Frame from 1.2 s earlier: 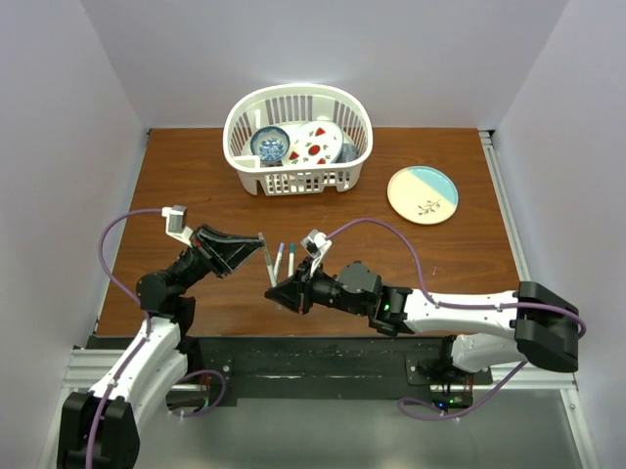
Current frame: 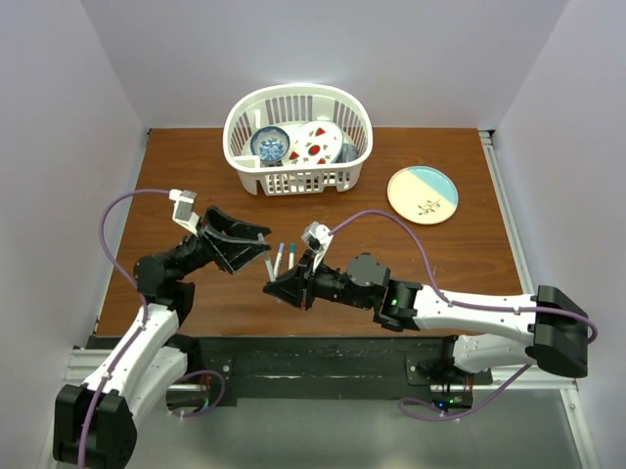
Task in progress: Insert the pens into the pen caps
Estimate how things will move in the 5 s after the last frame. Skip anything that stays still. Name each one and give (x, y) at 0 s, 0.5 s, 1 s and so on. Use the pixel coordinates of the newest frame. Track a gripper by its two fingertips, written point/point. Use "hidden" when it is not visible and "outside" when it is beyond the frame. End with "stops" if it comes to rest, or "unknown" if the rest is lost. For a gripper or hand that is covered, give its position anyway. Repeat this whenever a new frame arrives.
grey pen: (270, 269) (272, 272) (277, 273) (287, 270) (296, 265) (327, 258) (339, 263) (328, 267) (318, 268) stops
robot's left gripper: (269, 229)/(269, 243) (269, 234)/(269, 236) (271, 243)/(271, 243) (286, 242)/(286, 242) (291, 237)/(291, 237) (319, 222)/(327, 231) (267, 211)/(294, 214) (235, 231)/(267, 233) (236, 231)/(267, 235) (250, 230)/(276, 244) (252, 227)/(276, 243)
robot's right gripper: (265, 287)/(266, 286) (267, 291)/(268, 290) (271, 291)/(272, 289) (284, 283)/(285, 281) (294, 274)/(296, 272) (321, 272)/(323, 270) (334, 279)/(336, 279) (324, 279)/(329, 279) (315, 263)/(342, 263) (354, 254)/(381, 248) (361, 254)/(390, 251)

